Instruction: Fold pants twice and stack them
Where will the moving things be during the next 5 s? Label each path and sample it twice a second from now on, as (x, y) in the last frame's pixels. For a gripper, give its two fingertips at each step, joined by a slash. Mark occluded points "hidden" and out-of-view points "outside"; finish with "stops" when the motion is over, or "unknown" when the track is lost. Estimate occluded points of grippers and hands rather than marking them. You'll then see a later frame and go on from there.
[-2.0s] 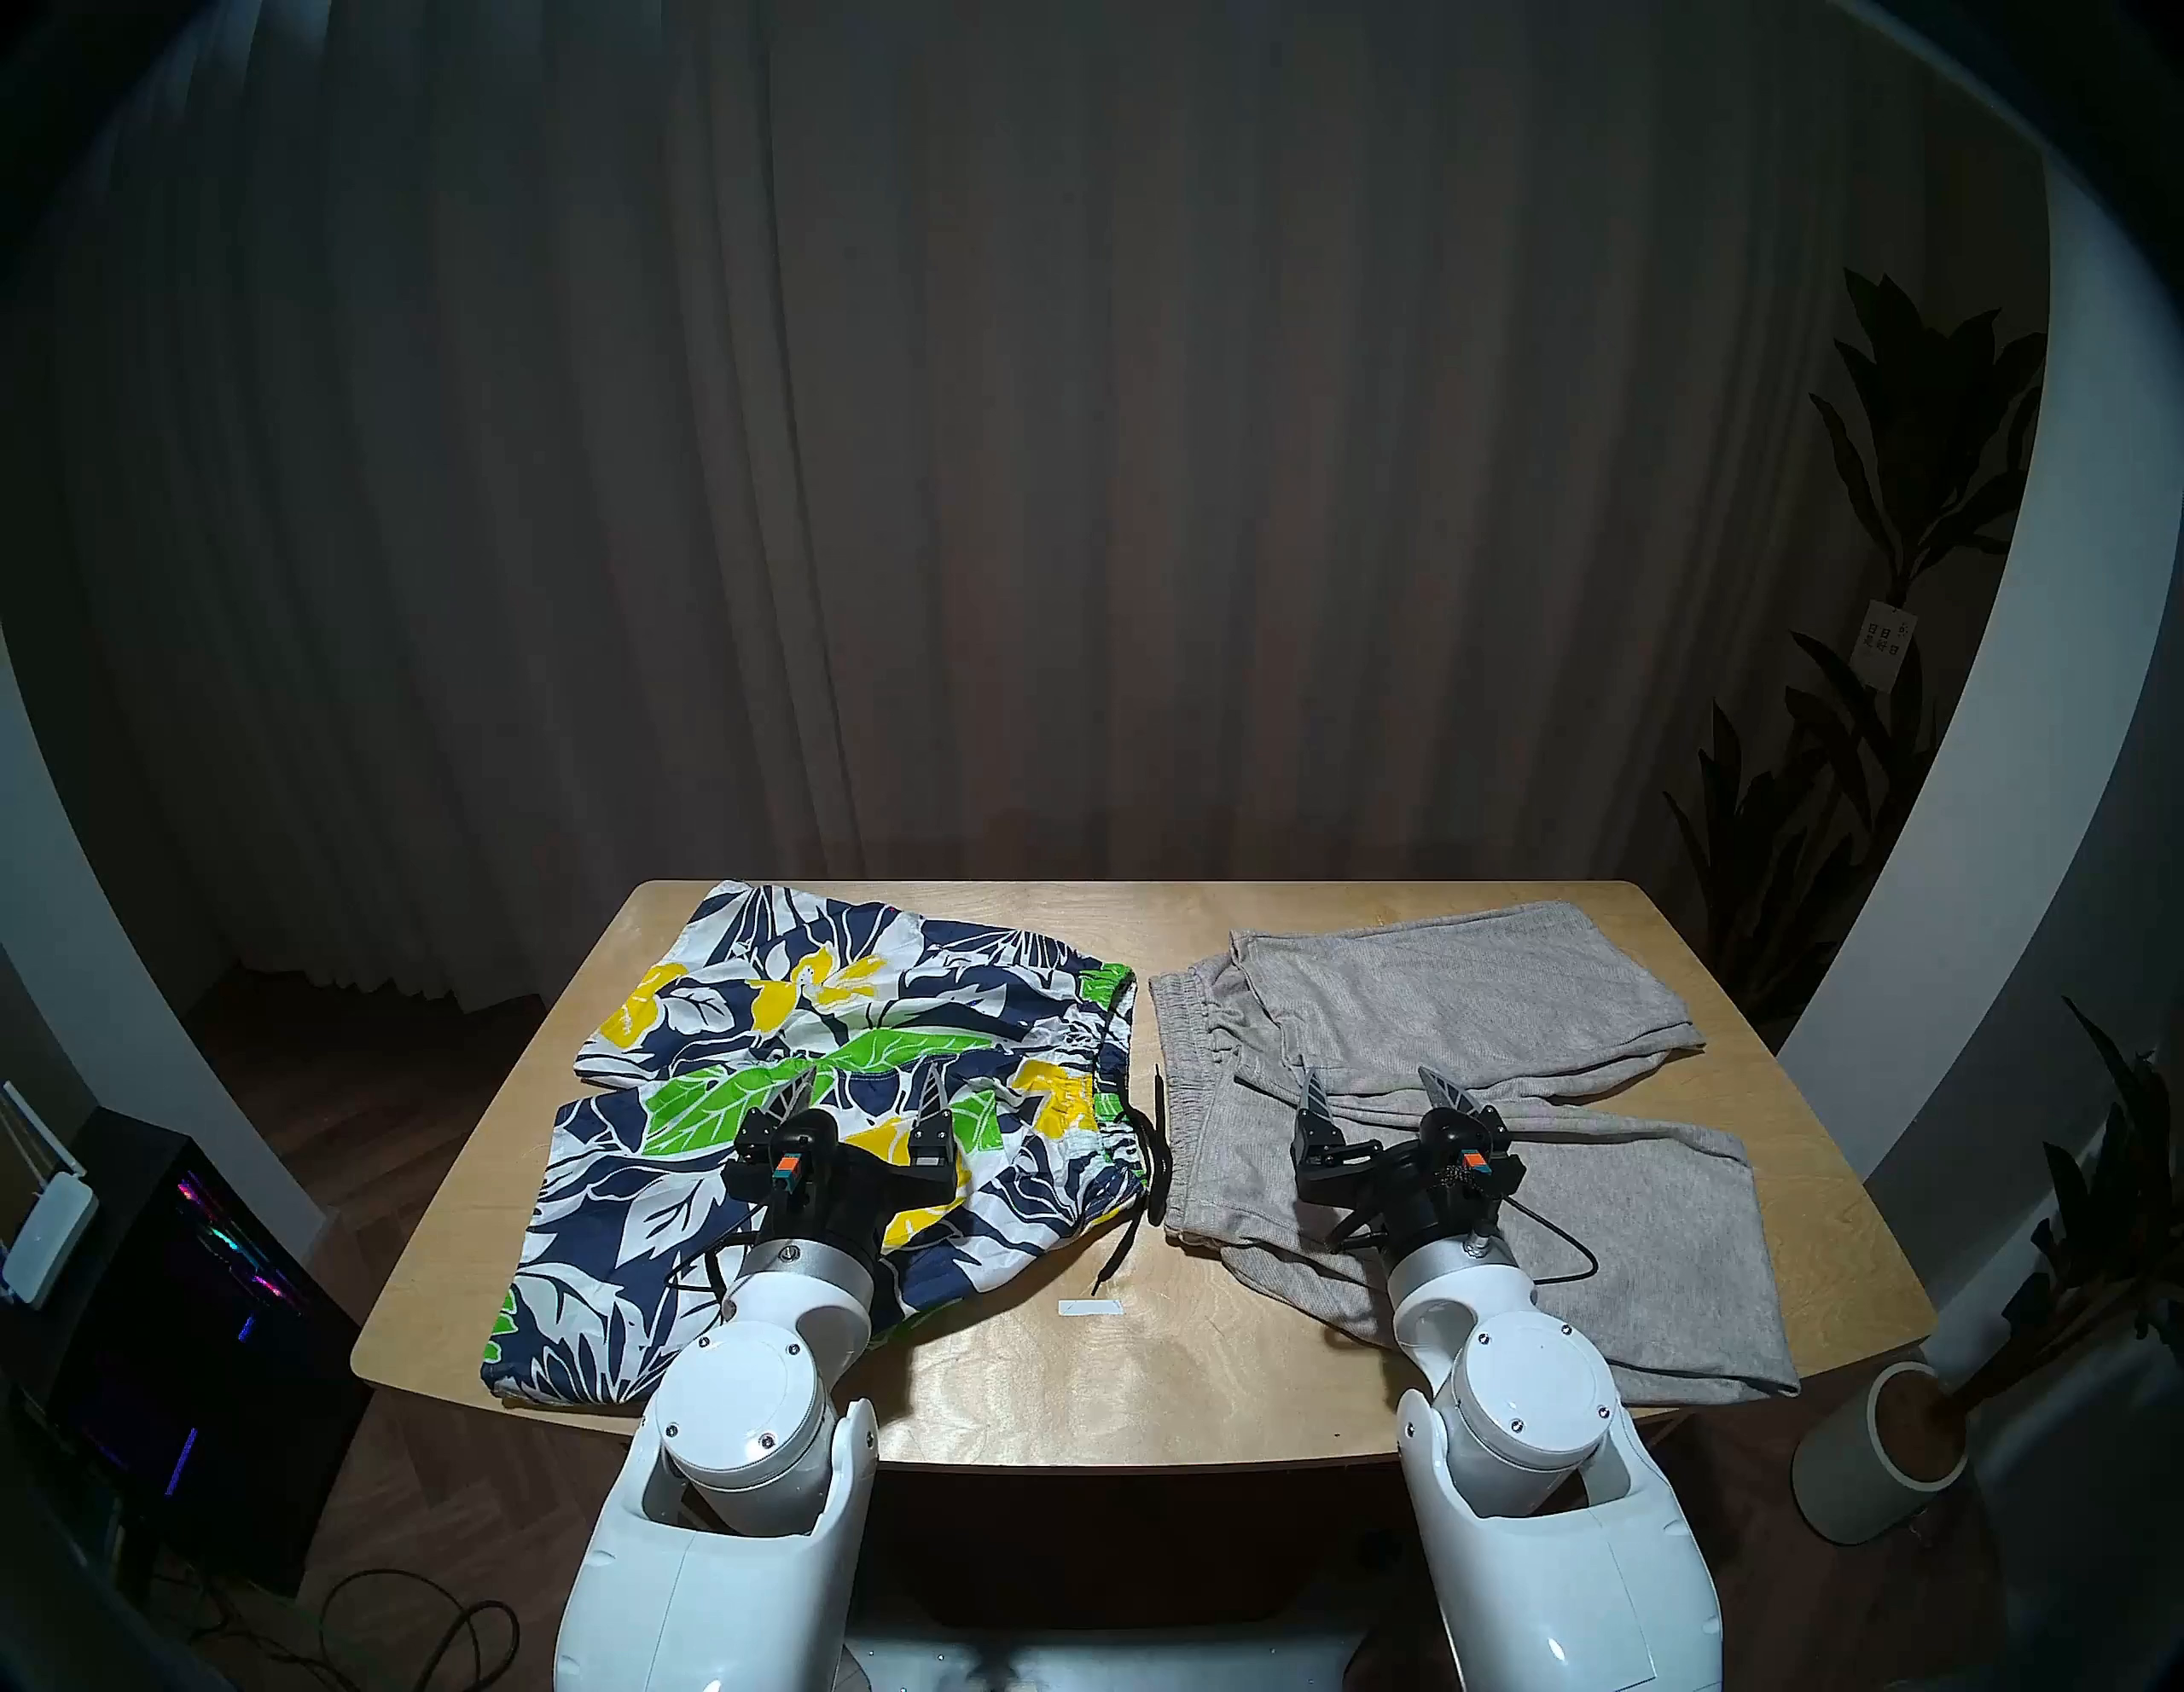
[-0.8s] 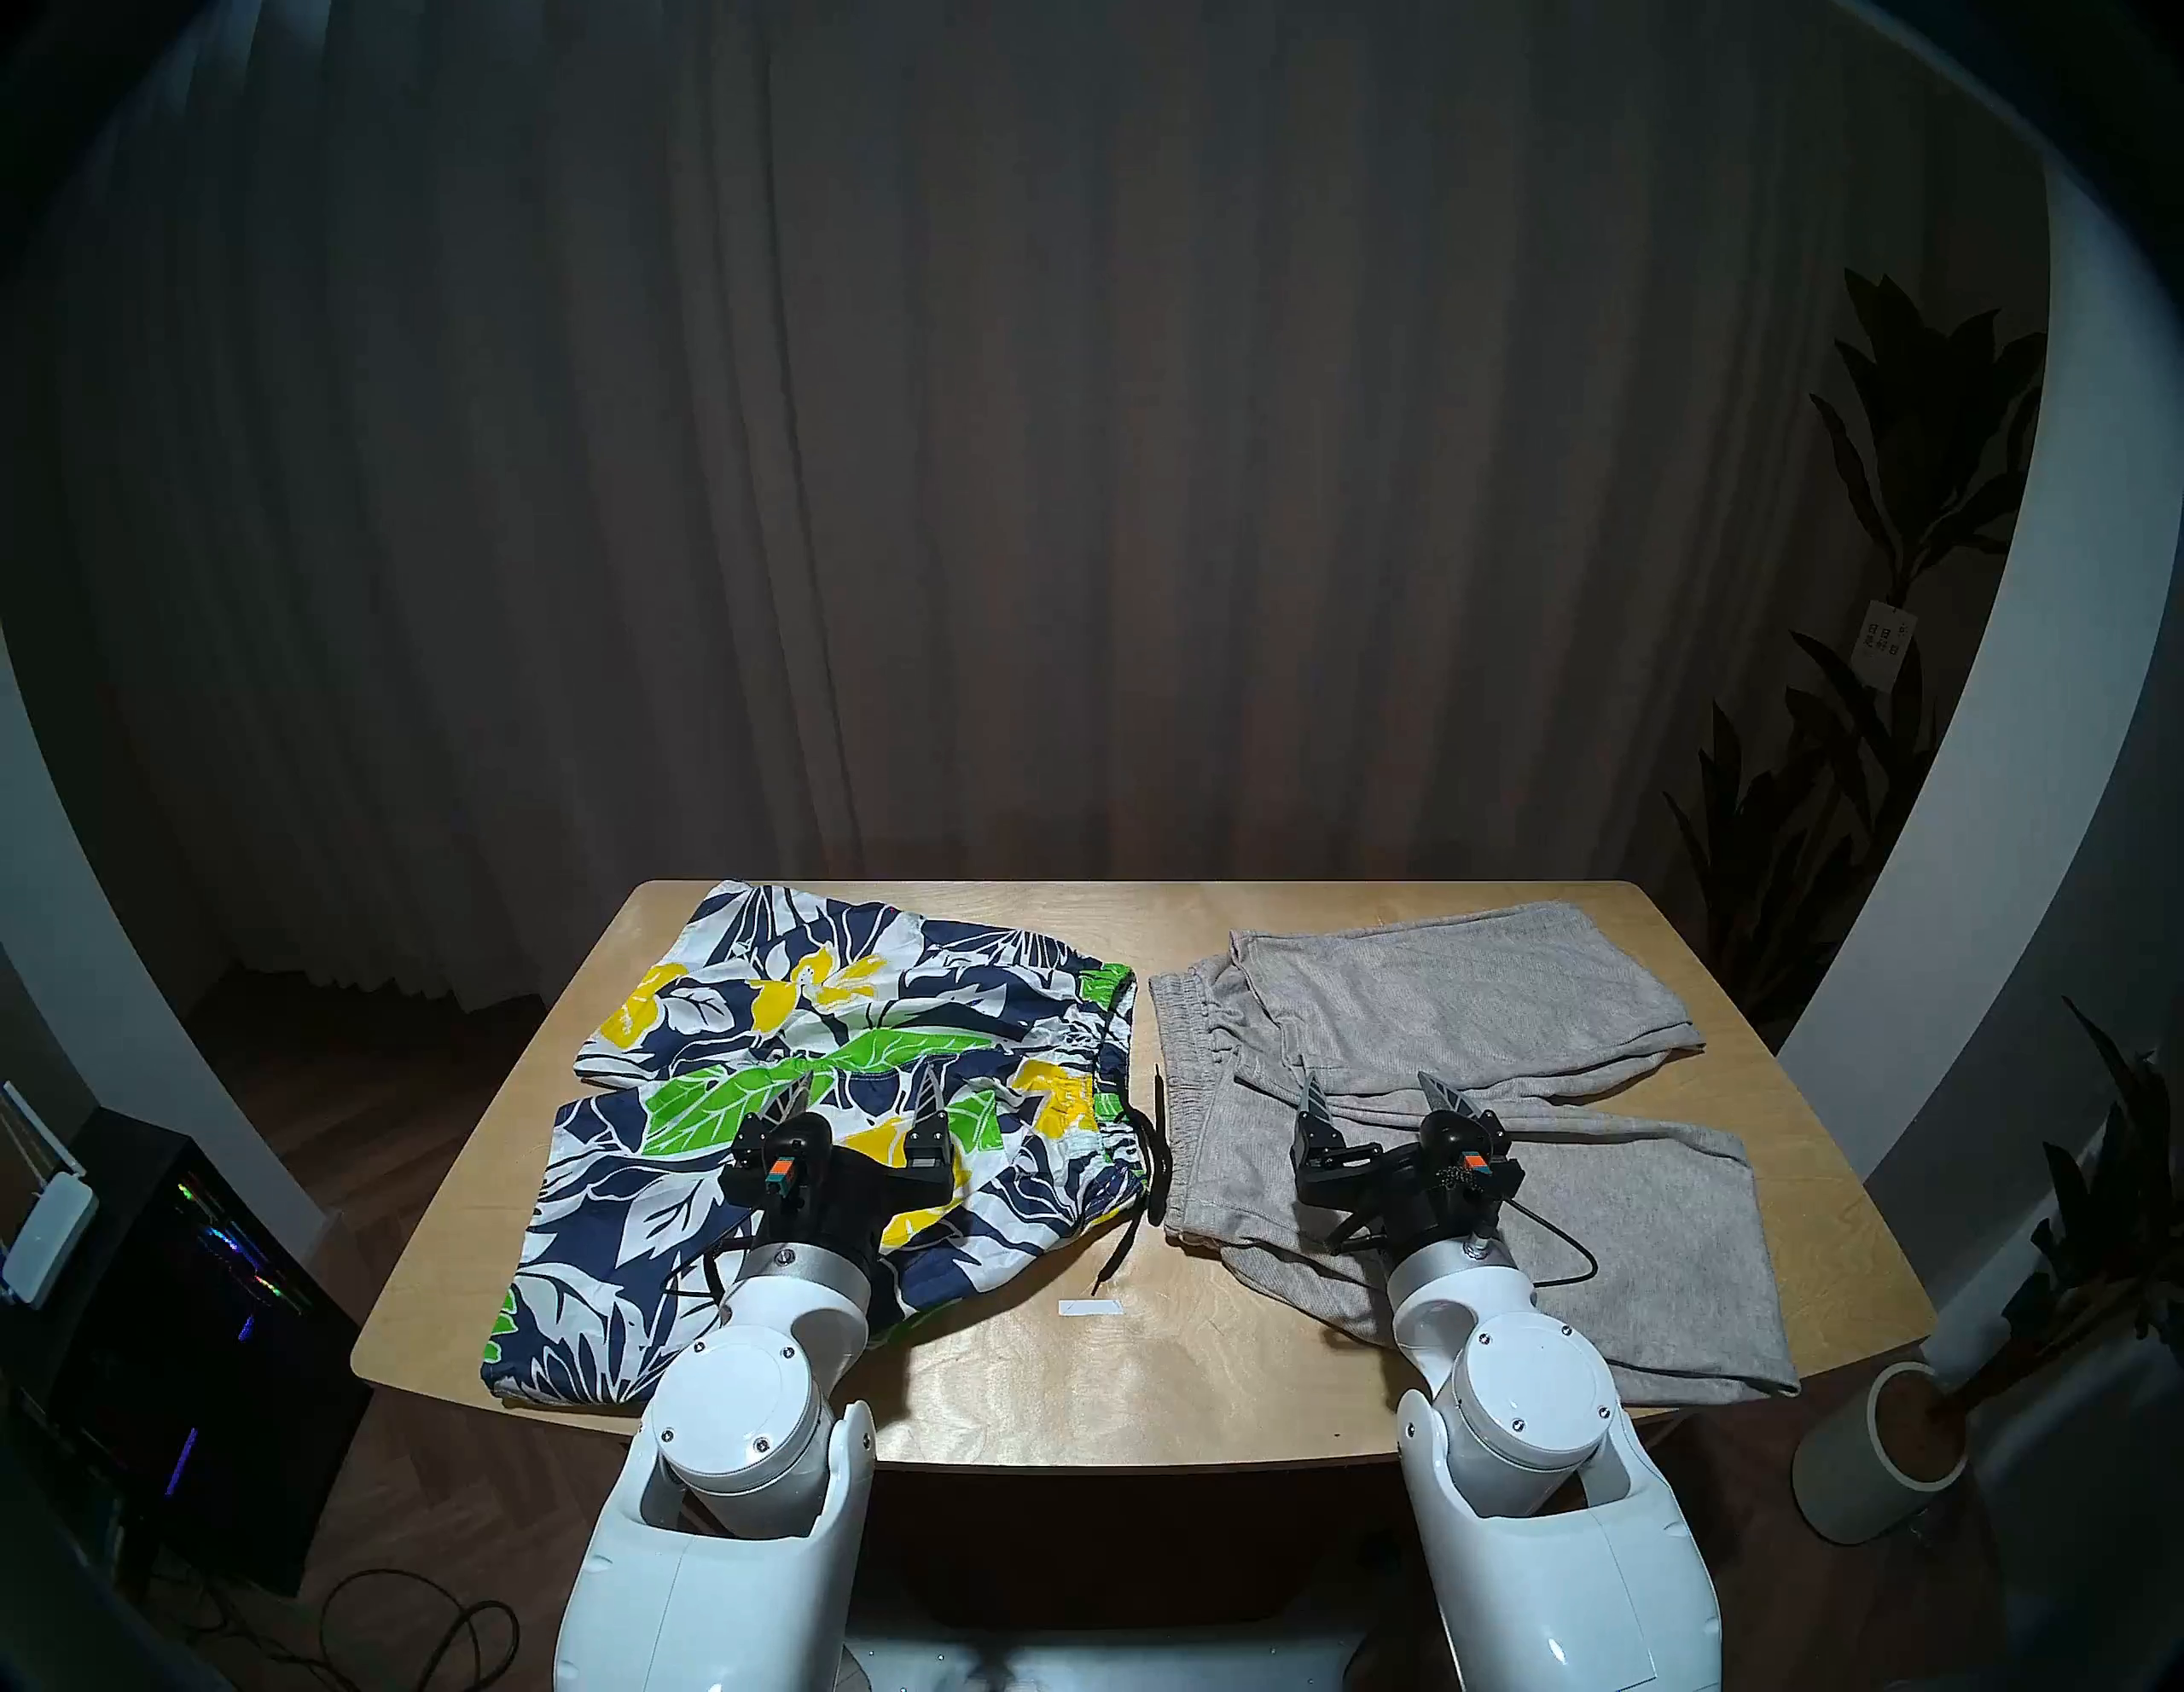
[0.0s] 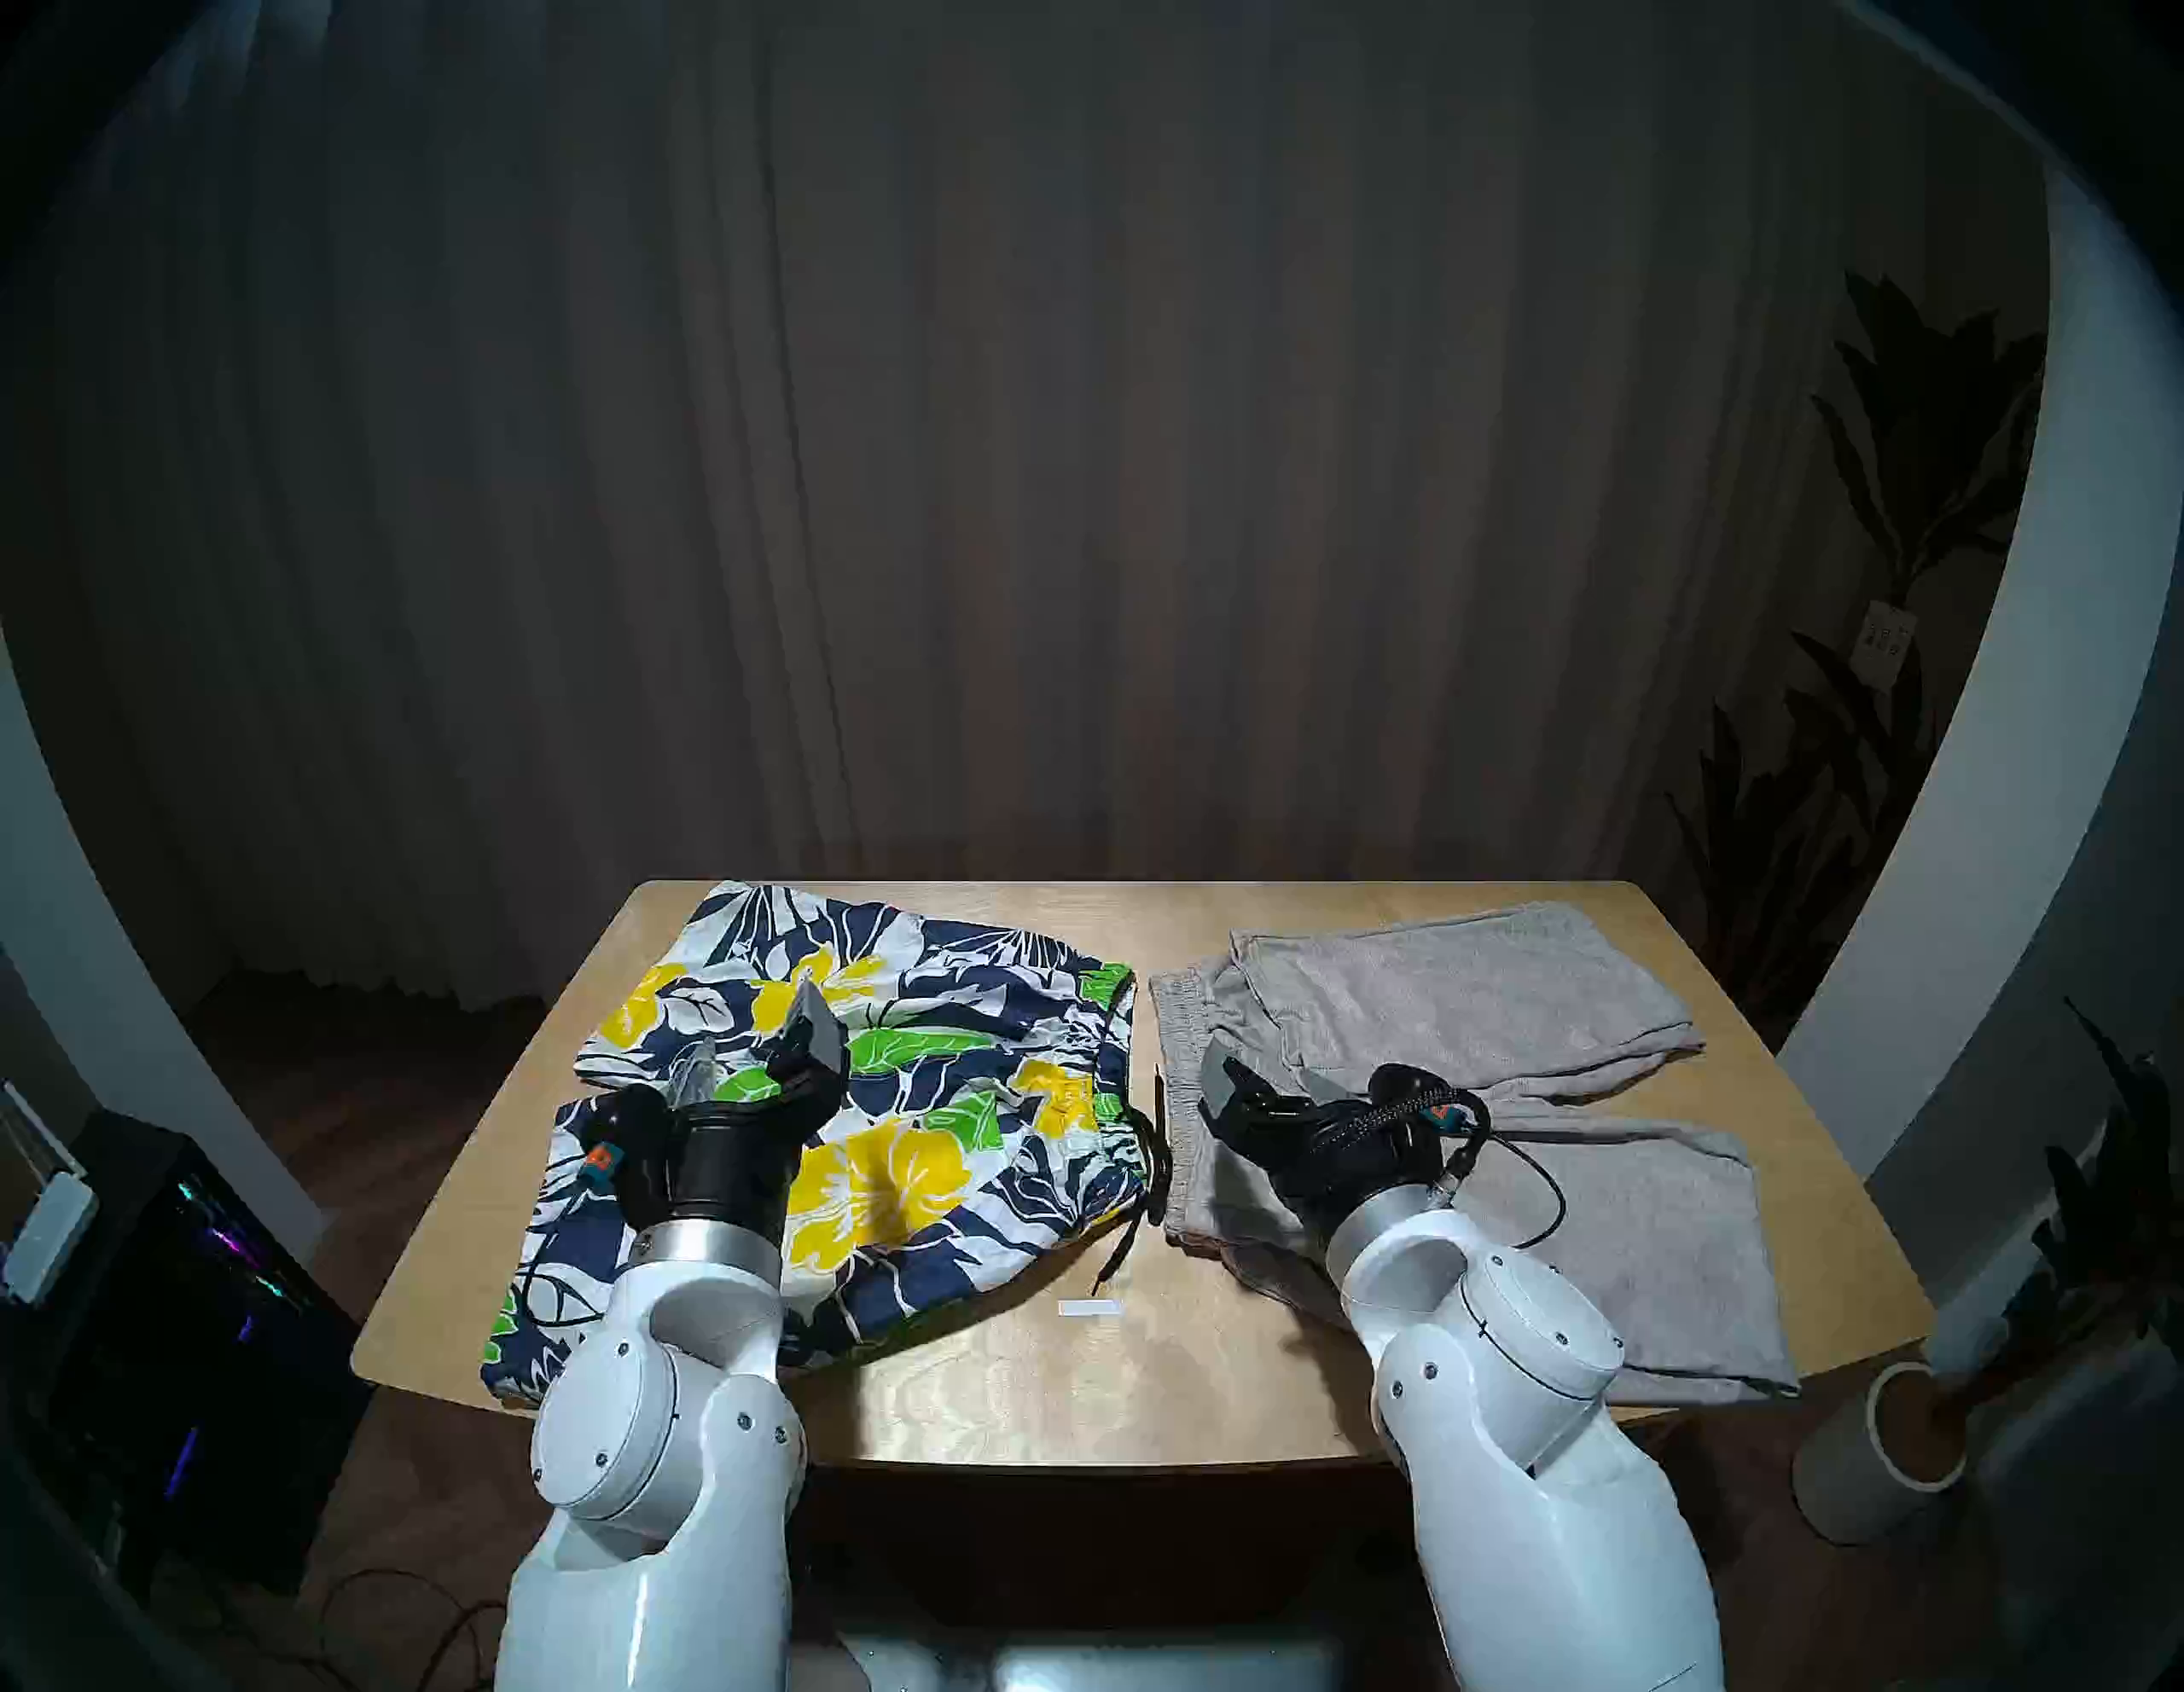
robot's left gripper: (722, 1038)/(811, 988) (698, 1095)/(765, 1024) (711, 1160)/(757, 1075) (707, 1200)/(721, 1105) (688, 1250)/(684, 1155) (682, 1308)/(677, 1213) (690, 1397)/(678, 1301) (691, 1420)/(678, 1319) (661, 1422)/(645, 1317) (662, 1420)/(650, 1313) (639, 1411)/(626, 1304)
robot's right gripper: (1301, 1071)/(1216, 1043) (1230, 1105)/(1158, 1063) (1161, 1183)/(1100, 1128) (1150, 1206)/(1098, 1136) (1155, 1236)/(1118, 1146) (1147, 1274)/(1128, 1164) (1116, 1300)/(1103, 1182) (1113, 1311)/(1105, 1192) (1110, 1308)/(1102, 1190) (1096, 1312)/(1088, 1194) (1080, 1322)/(1072, 1204)

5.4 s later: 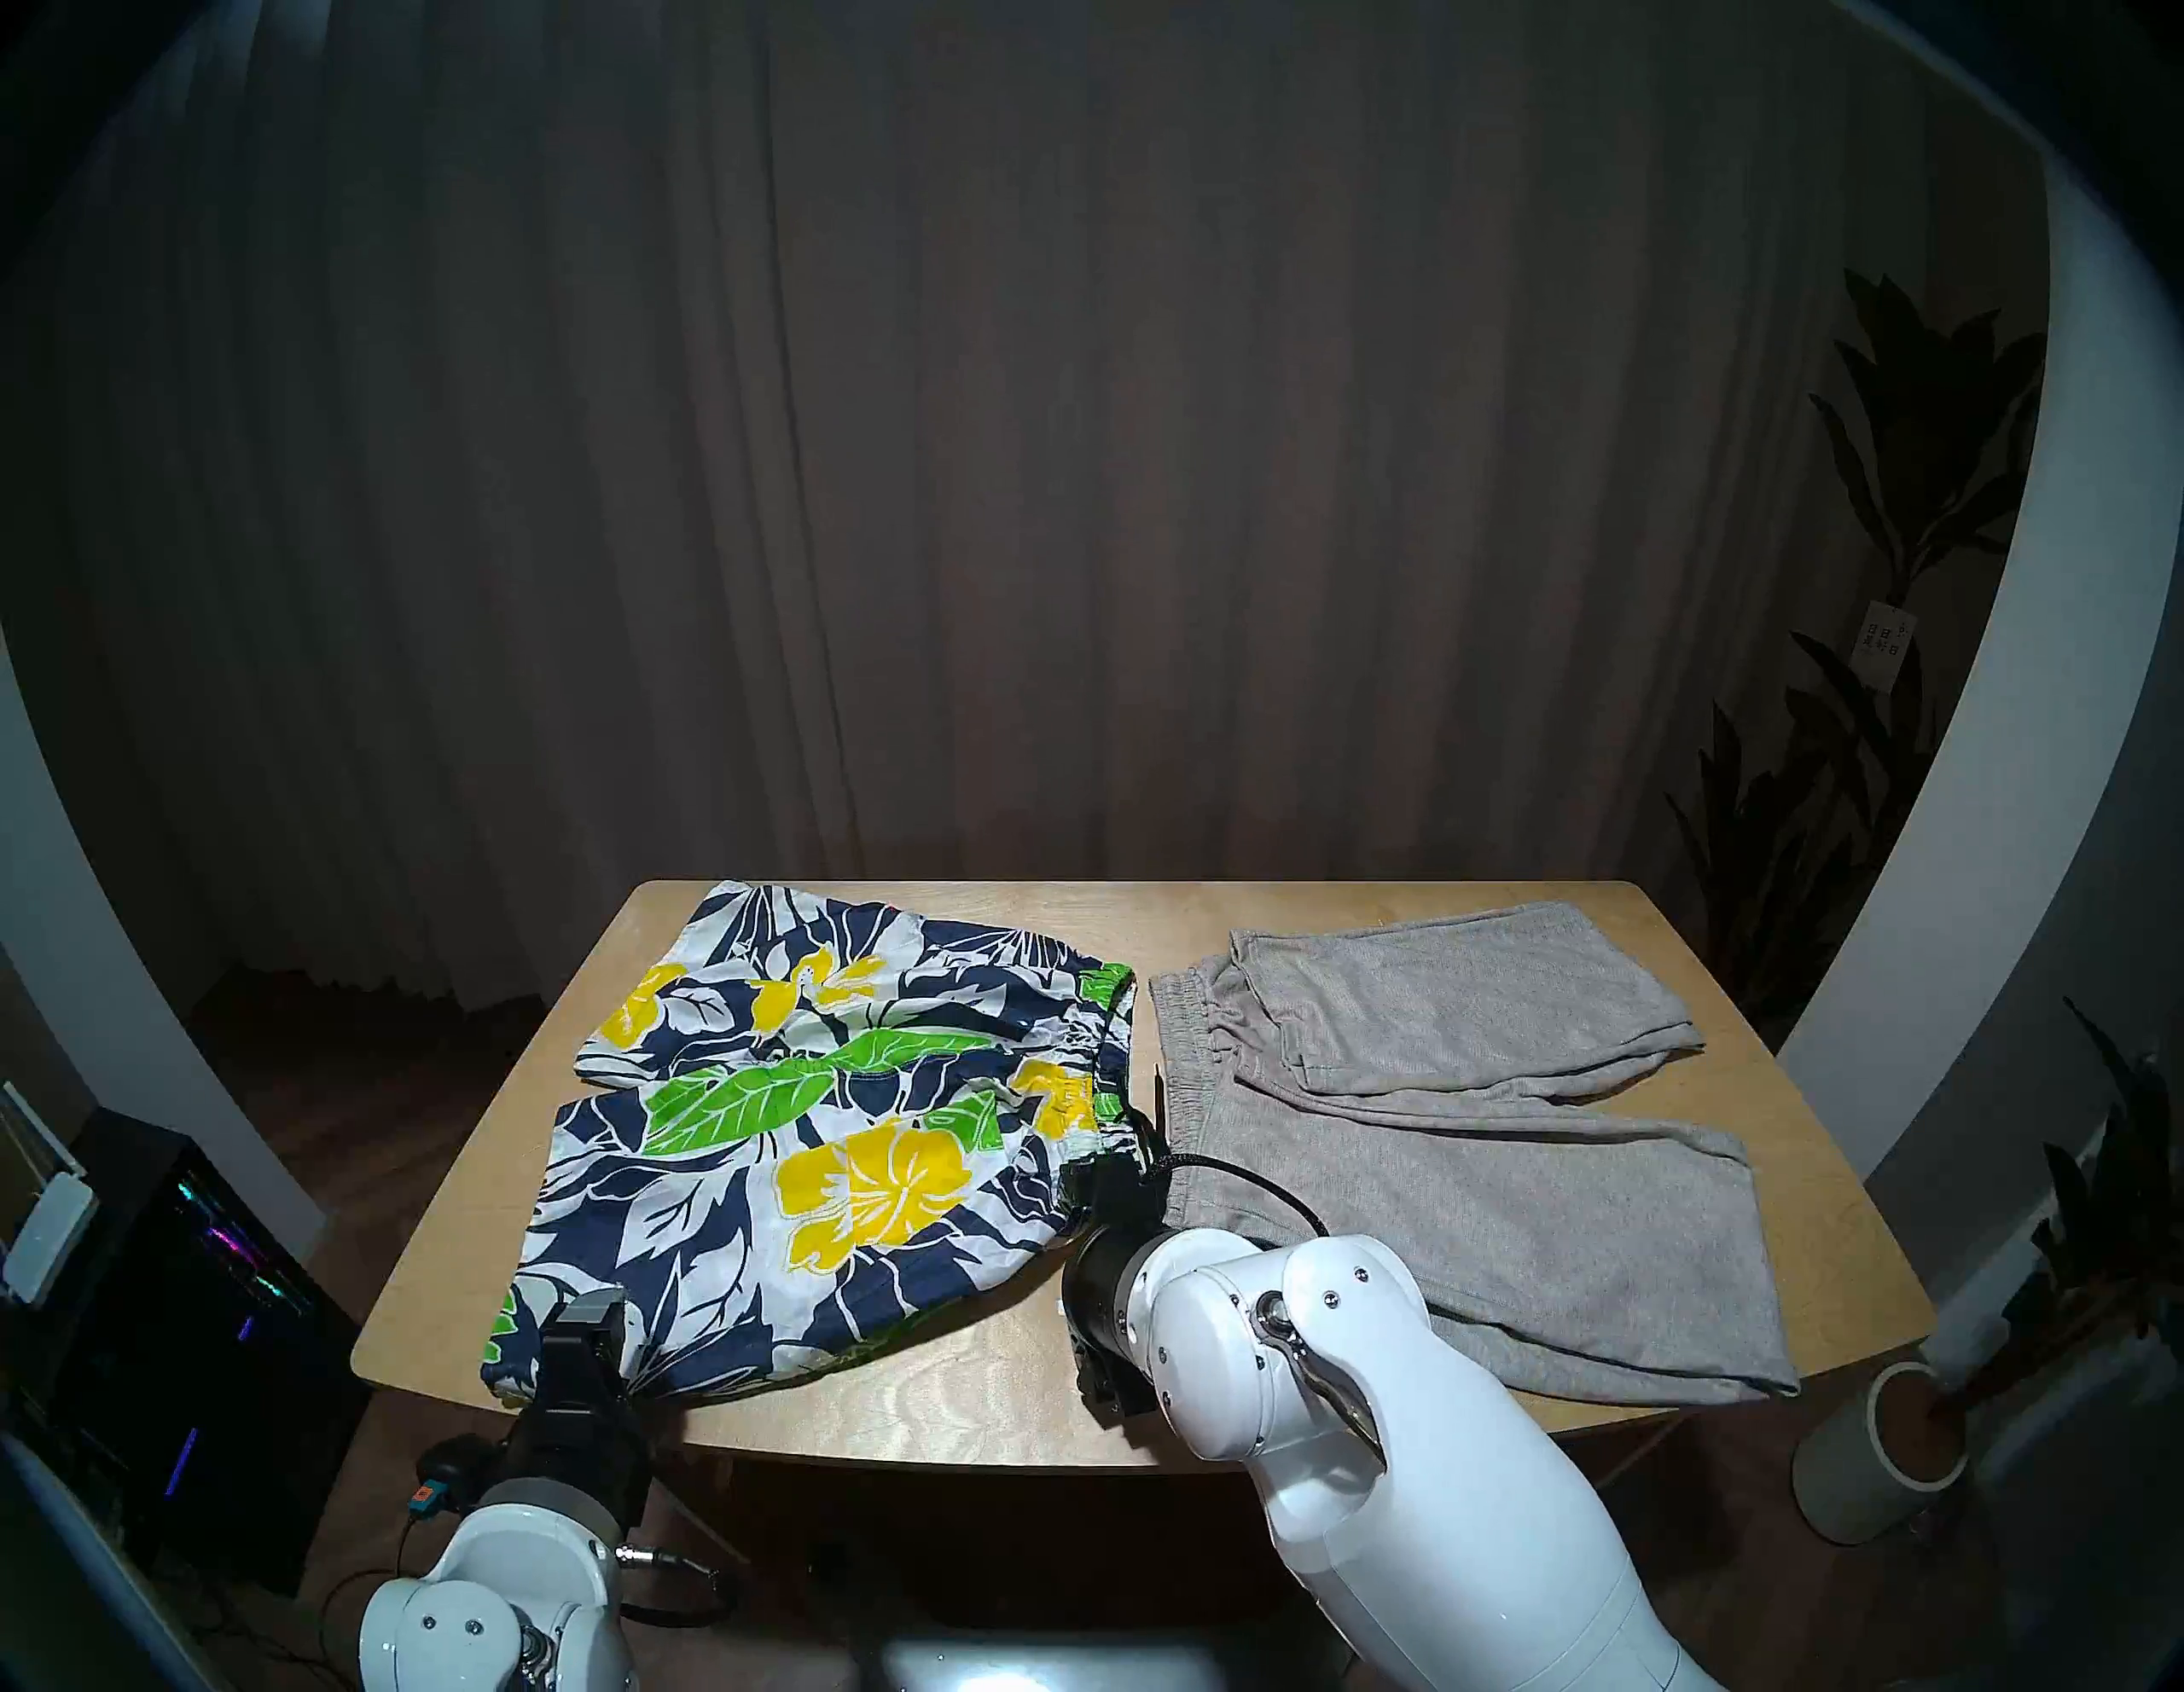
floral patterned shorts: (802, 1119) (802, 1119) (806, 1119) (813, 1119) (826, 1107) (843, 1086) (853, 1068) (854, 1053) (856, 1035) stops
robot's left gripper: (634, 1402)/(624, 1297) (633, 1390)/(626, 1290) (637, 1391)/(630, 1292) (634, 1368)/(632, 1327) (619, 1278)/(618, 1275) (621, 1207)/(621, 1204) (621, 1147)/(622, 1144) (629, 1084)/(630, 1081) (645, 1018)/(646, 1015) (648, 958)/(649, 955) (667, 927)/(668, 925)
robot's right gripper: (1067, 1316)/(1059, 1200) (1059, 1311)/(1049, 1199) (1048, 1284)/(1037, 1179) (1060, 1252)/(1056, 1214) (1069, 1241)/(1069, 1237) (1073, 1234)/(1072, 1230) (1064, 1172)/(1064, 1168) (1056, 1134)/(1056, 1131) (1061, 1058)/(1061, 1054) (1053, 1026)/(1053, 1022) (1056, 1007)/(1056, 1003)

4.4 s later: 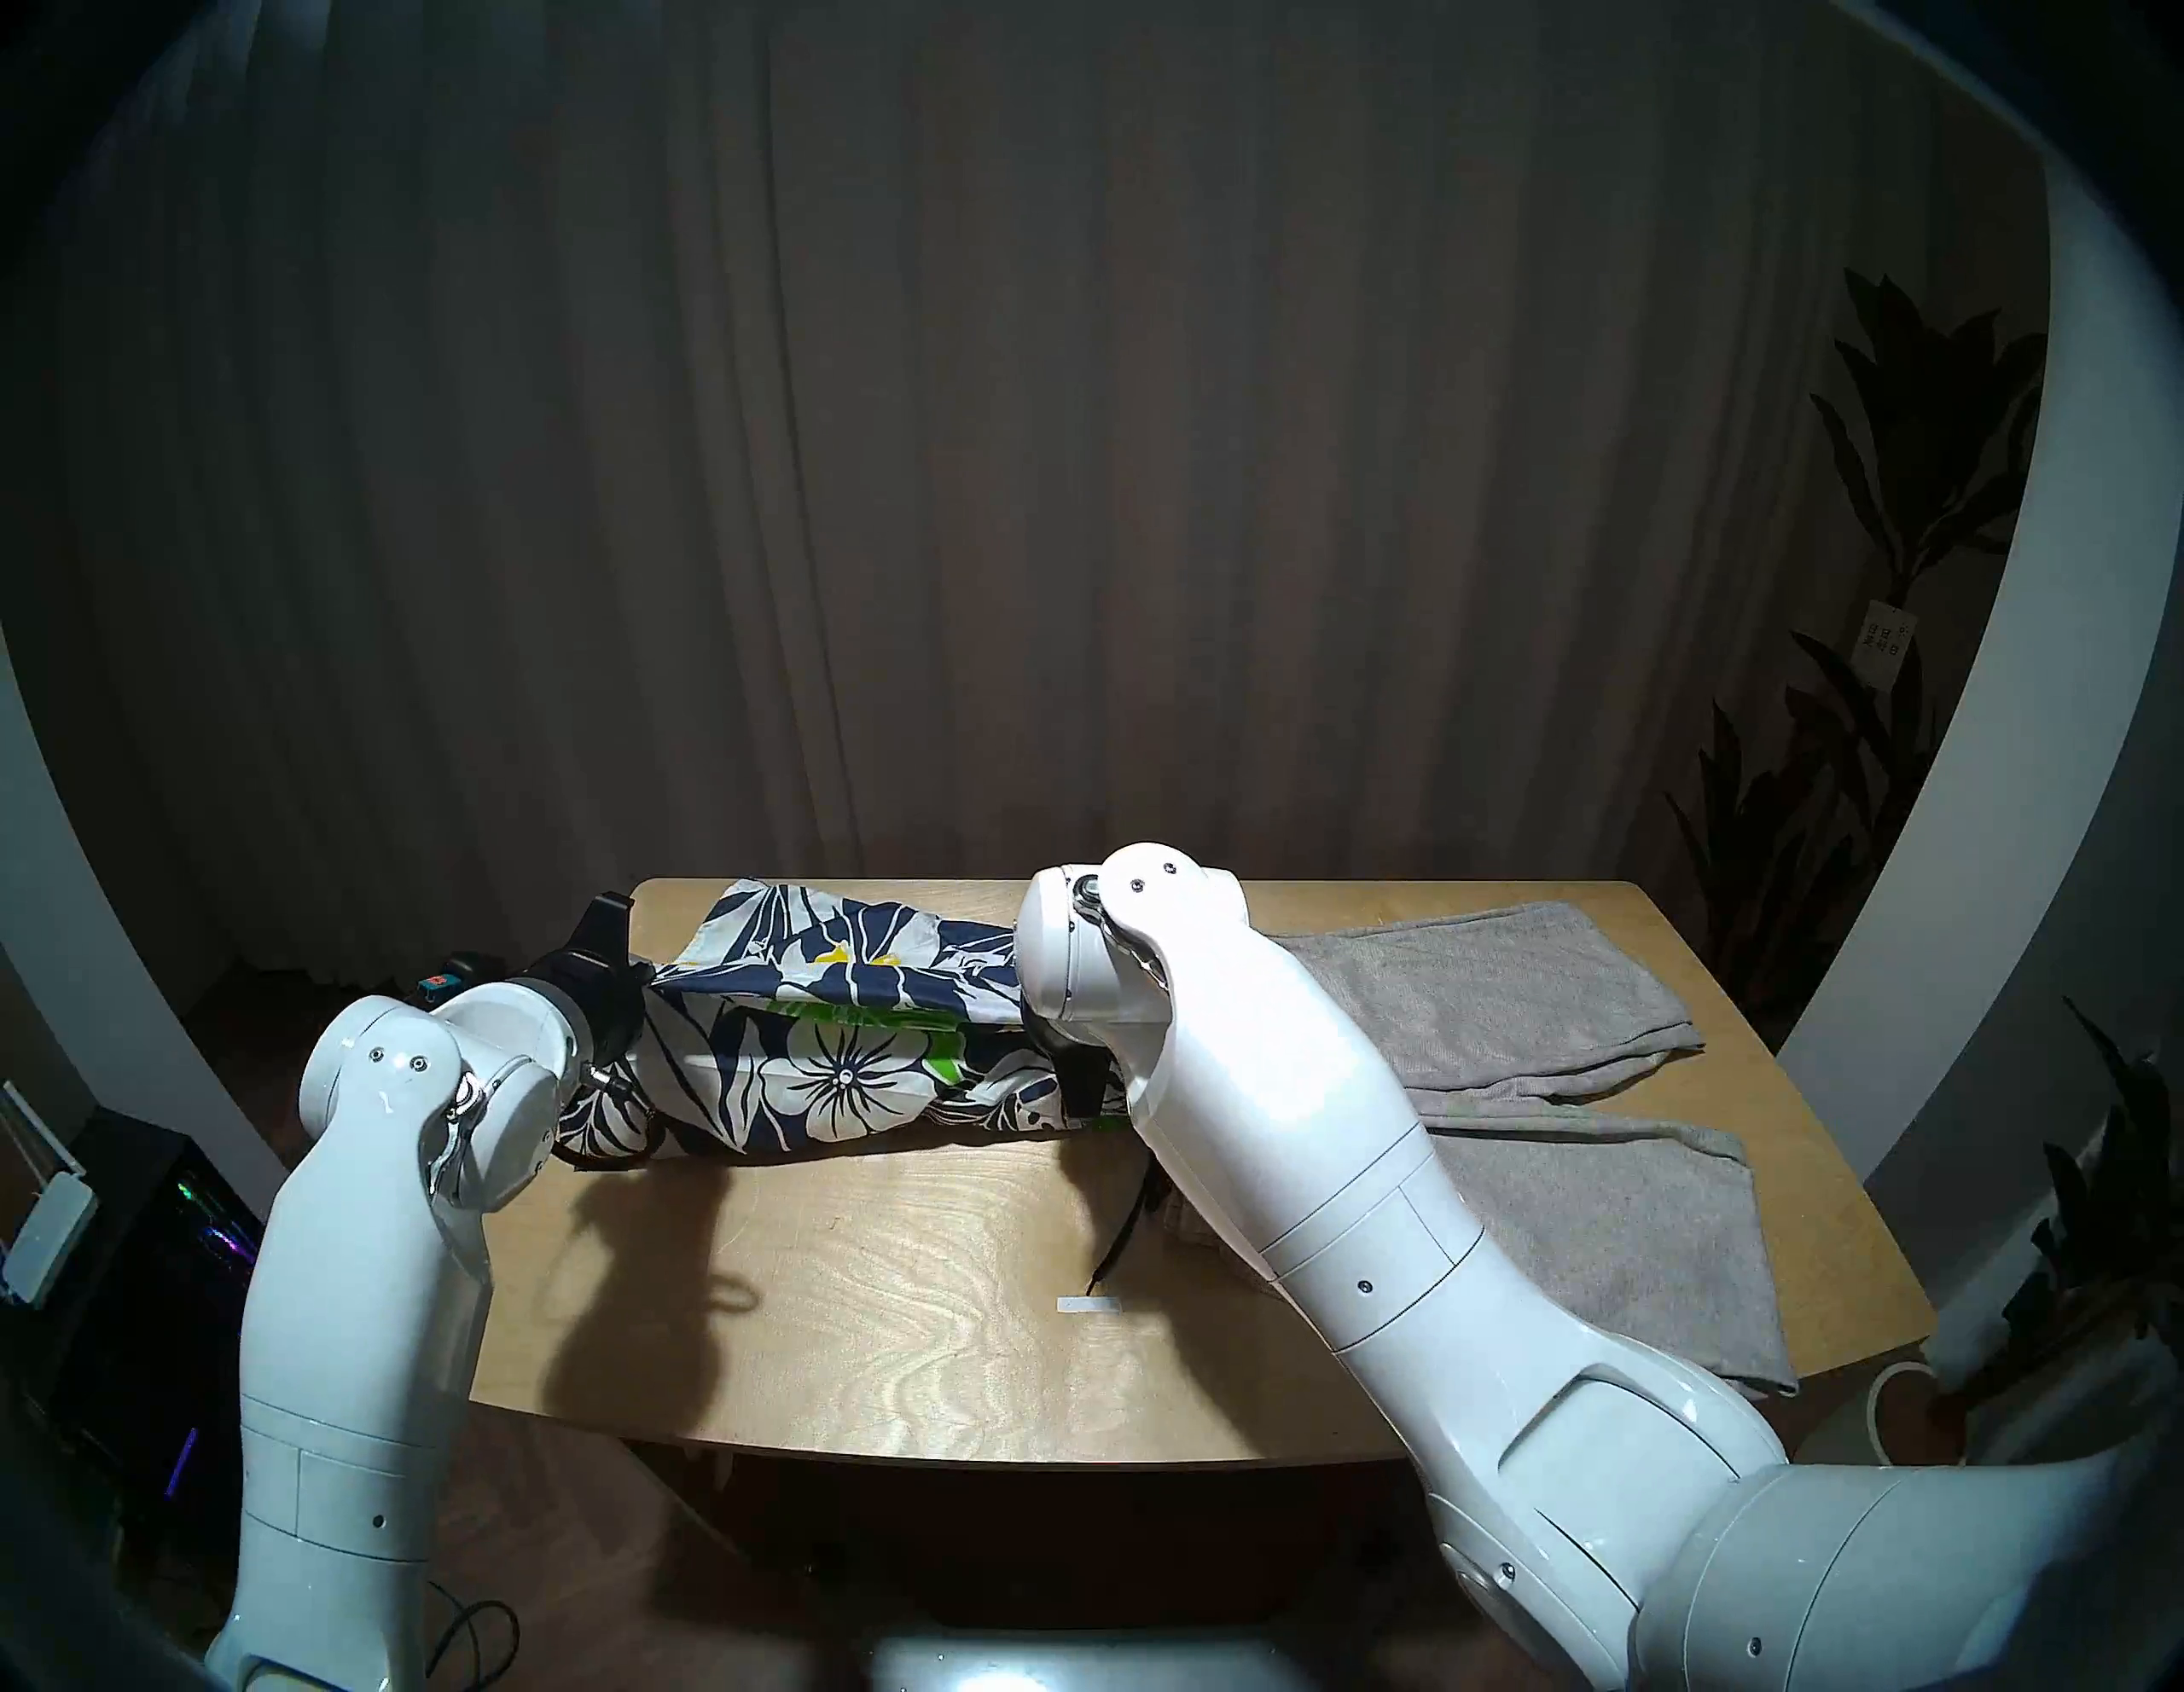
floral patterned shorts: (853, 1027) (853, 1020) (860, 1013) (864, 1007) stops
robot's left gripper: (646, 969)/(647, 966) (662, 933)/(663, 930) (687, 908)/(688, 905) (699, 886)/(700, 884) (726, 875)/(727, 873) (750, 871)/(751, 868) (761, 868)/(762, 865) (767, 871)/(768, 868) (761, 870)/(762, 868) (745, 890)/(783, 819) (757, 860)/(798, 789)
robot's right gripper: (1055, 1028)/(1055, 1024) (1054, 1012)/(1054, 1008) (1066, 984)/(1066, 981) (1064, 978)/(1064, 975) (1070, 974)/(1071, 971) (1081, 969)/(1081, 966) (1083, 971)/(1084, 968) (1081, 973)/(1082, 970) (1073, 995)/(1083, 909) (1073, 967)/(1084, 881) (1088, 938)/(1098, 852)

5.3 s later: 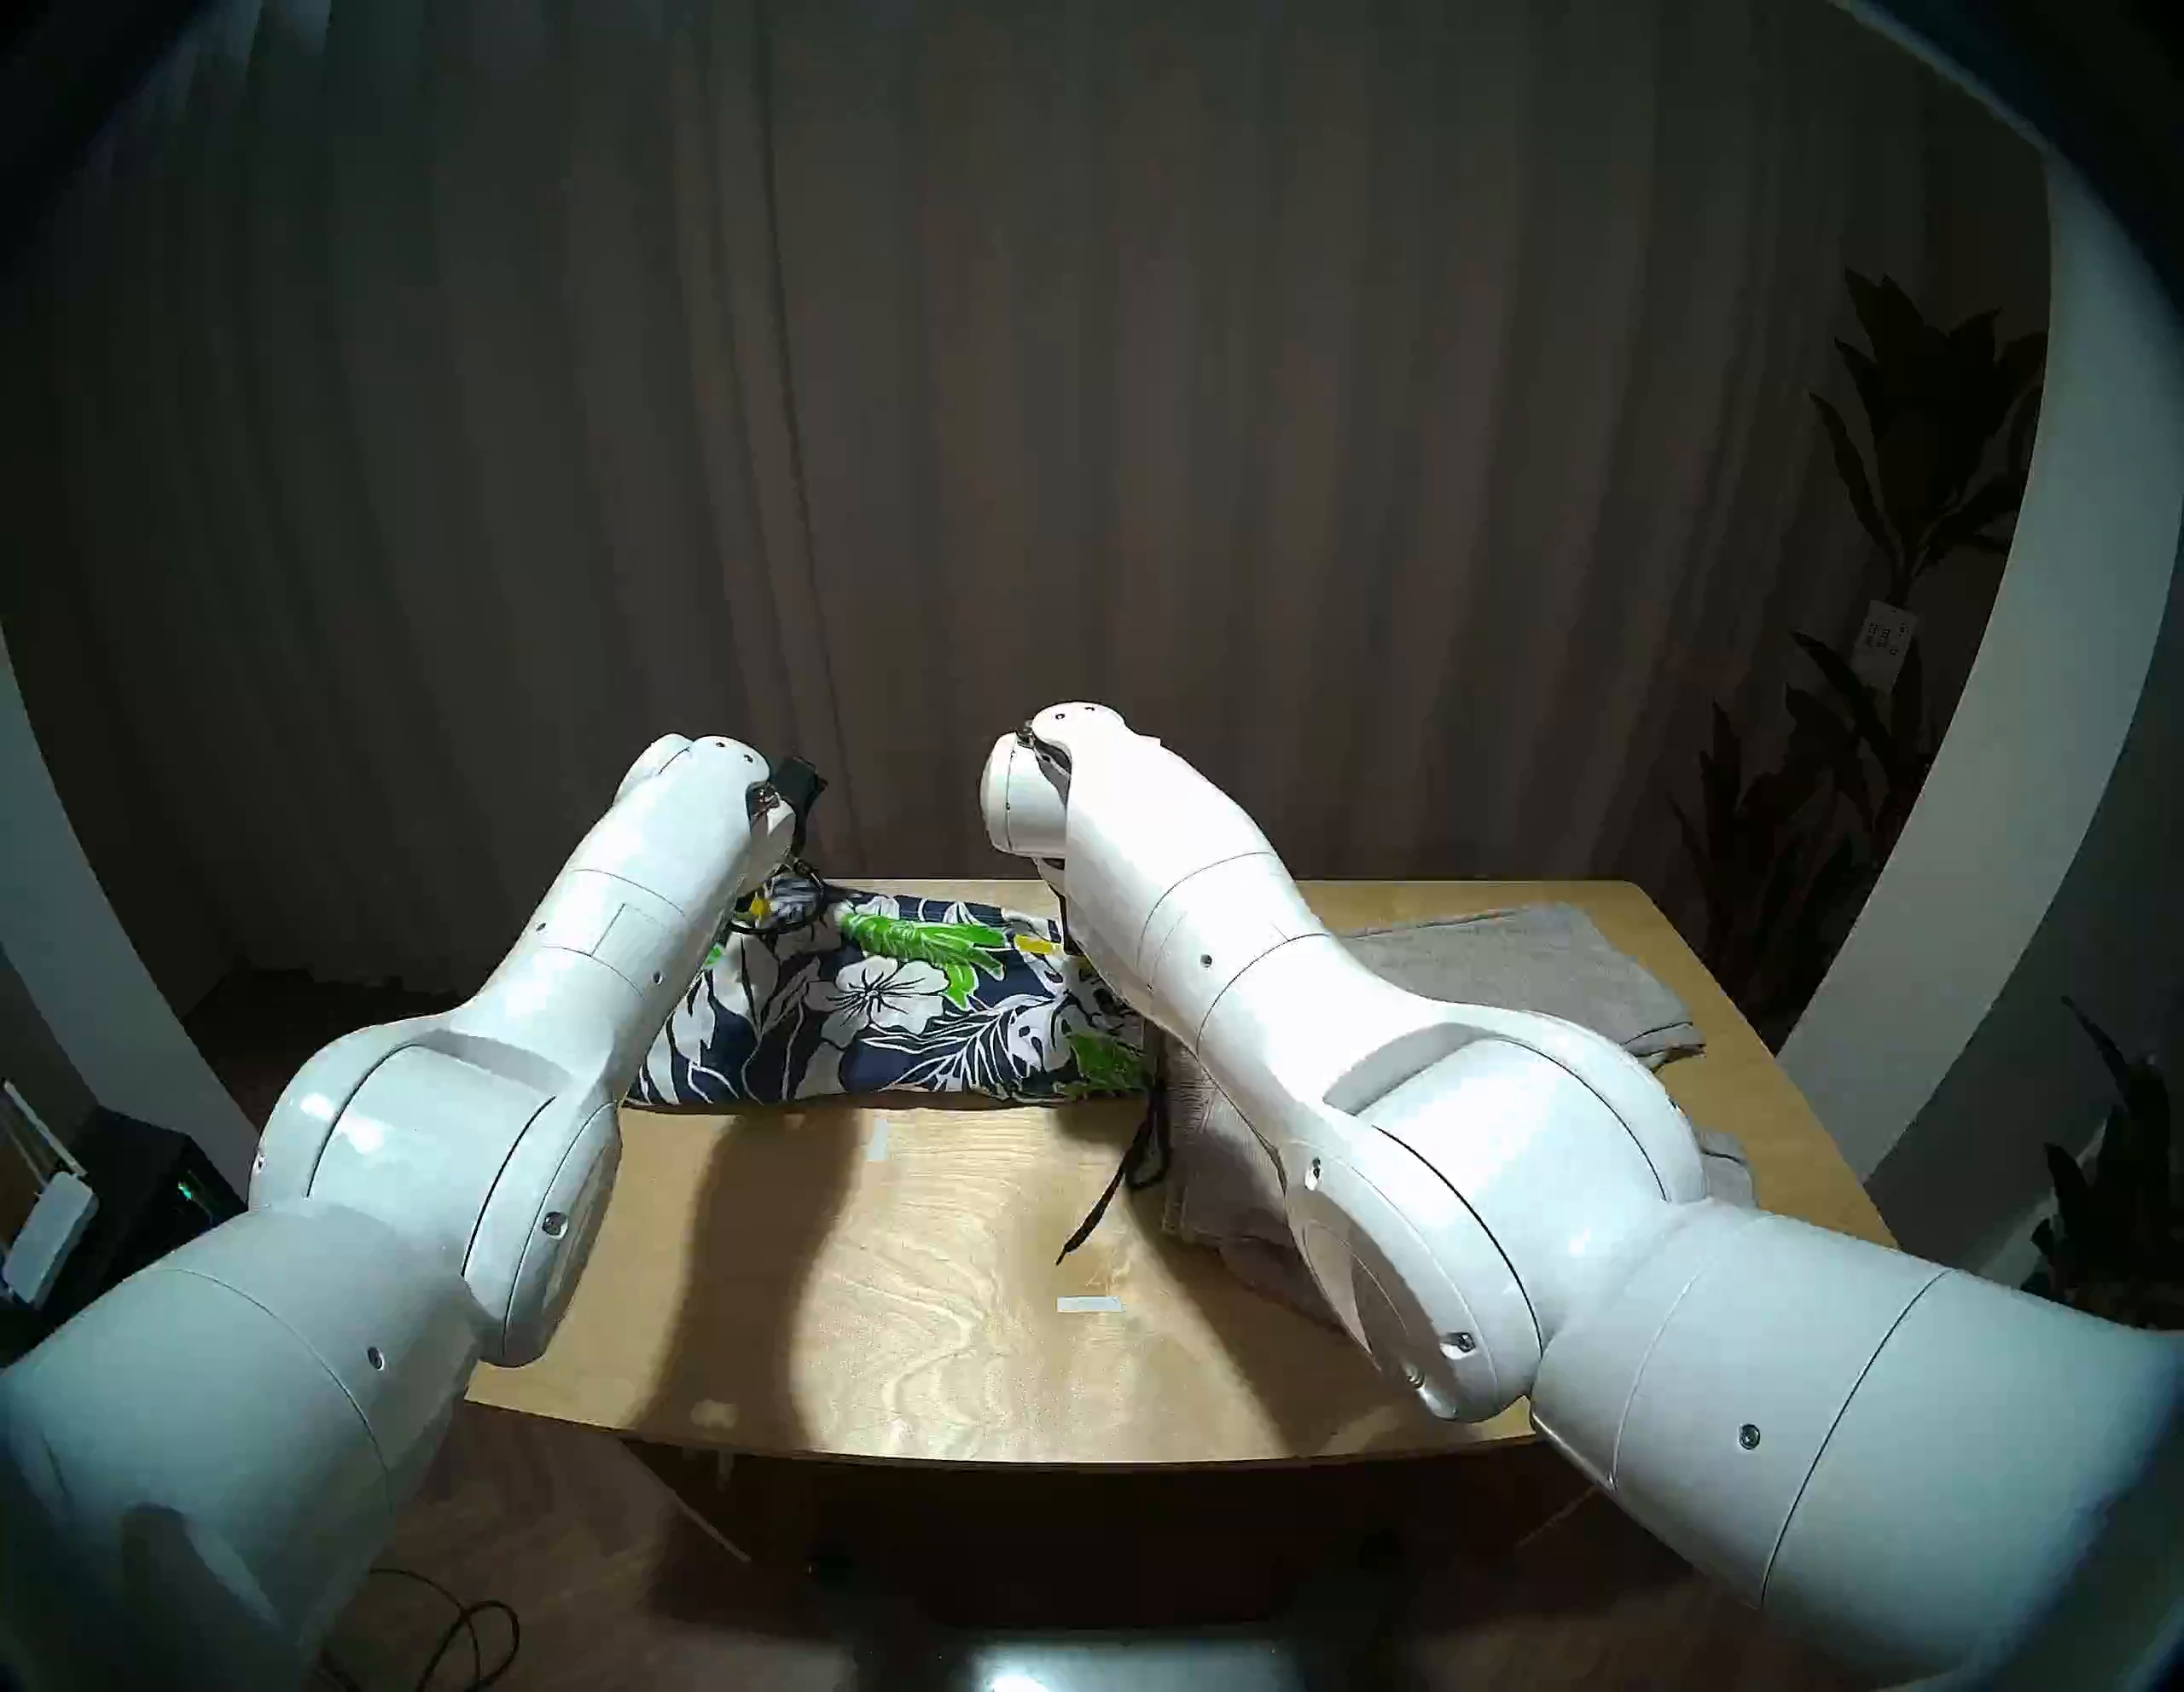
robot's left gripper: (761, 869)/(804, 801) (750, 882)/(803, 821) (761, 775)/(815, 715) (743, 773)/(794, 712) (726, 780)/(774, 720) (733, 793)/(780, 732) (755, 798)/(800, 738) (776, 798)/(820, 739) (776, 848)/(815, 788) (792, 926)/(827, 865) (806, 948)/(837, 883)
robot's right gripper: (1092, 928)/(1101, 843) (1089, 908)/(1098, 822) (1051, 859)/(1060, 772) (1051, 820)/(1052, 731) (1090, 825)/(1082, 738) (1155, 807)/(1133, 724) (1204, 787)/(1166, 712) (1254, 775)/(1201, 713) (1240, 783)/(1182, 728) (1210, 795)/(1154, 739) (1182, 831)/(1129, 773)

